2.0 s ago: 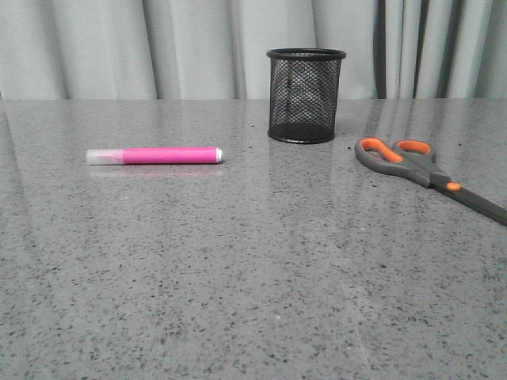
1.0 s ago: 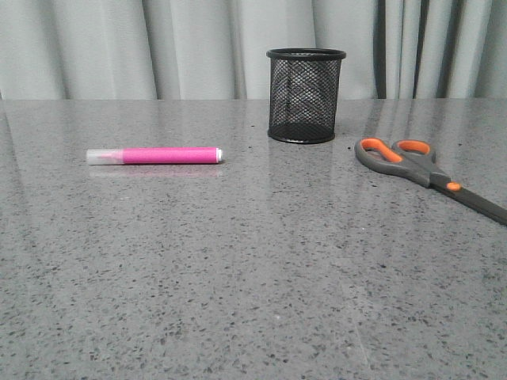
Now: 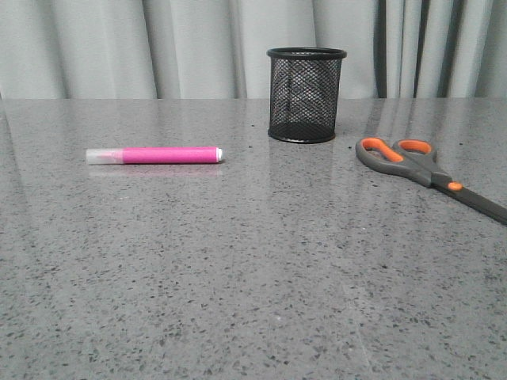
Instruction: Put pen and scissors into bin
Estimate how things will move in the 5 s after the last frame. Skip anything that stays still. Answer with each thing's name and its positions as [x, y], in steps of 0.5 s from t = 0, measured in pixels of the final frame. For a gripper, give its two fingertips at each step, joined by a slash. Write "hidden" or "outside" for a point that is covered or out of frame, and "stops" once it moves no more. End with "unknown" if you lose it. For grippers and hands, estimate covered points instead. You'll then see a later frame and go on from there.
pink pen: [154, 156] [154, 156] [154, 156] [154, 156] [154, 156] [154, 156] [154, 156] [152, 157] [155, 96] [217, 5] [302, 7]
robot's left gripper: outside outside outside outside [58, 46]/[64, 57] [177, 111]/[174, 130] [191, 151]/[189, 171] [186, 158]/[184, 166] [190, 131]/[189, 135] outside outside

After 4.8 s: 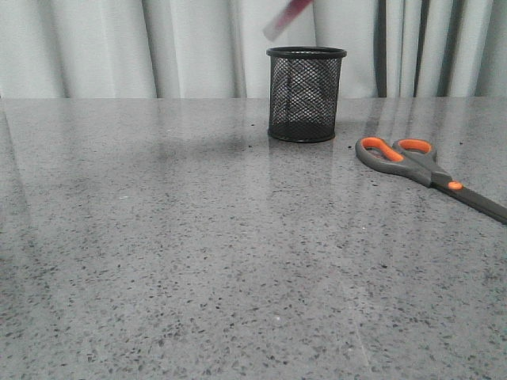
pink pen: [296, 8] [311, 5] [327, 28] [309, 73] [306, 82] stops
grey and orange scissors: [428, 174] [428, 174] [428, 174] [428, 174] [428, 174] [428, 174] [428, 174] [428, 174] [428, 174] [426, 174] [424, 157]
robot's left gripper: outside outside [355, 7]/[363, 8] outside outside outside stops
robot's right gripper: outside outside outside outside outside outside [449, 123]/[487, 123] [413, 161]/[449, 157] [403, 178]/[438, 170] [399, 182]/[433, 174] [395, 184]/[421, 176]

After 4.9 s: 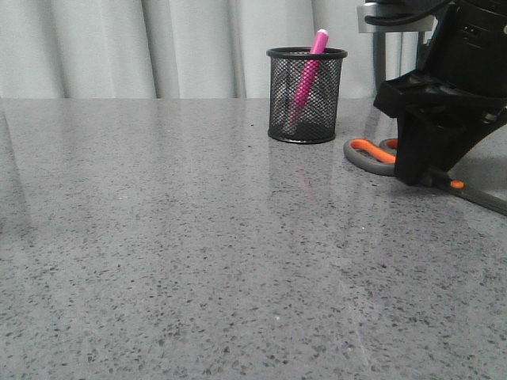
grey and orange scissors: [423, 173] [426, 93] [425, 22] [361, 8] [310, 24] [299, 39] [295, 50] [290, 60] stops
robot's right gripper: [394, 183]/[421, 176] [402, 183]/[418, 179] outside outside outside [276, 23]/[292, 22] [272, 27]/[295, 25] outside outside outside outside

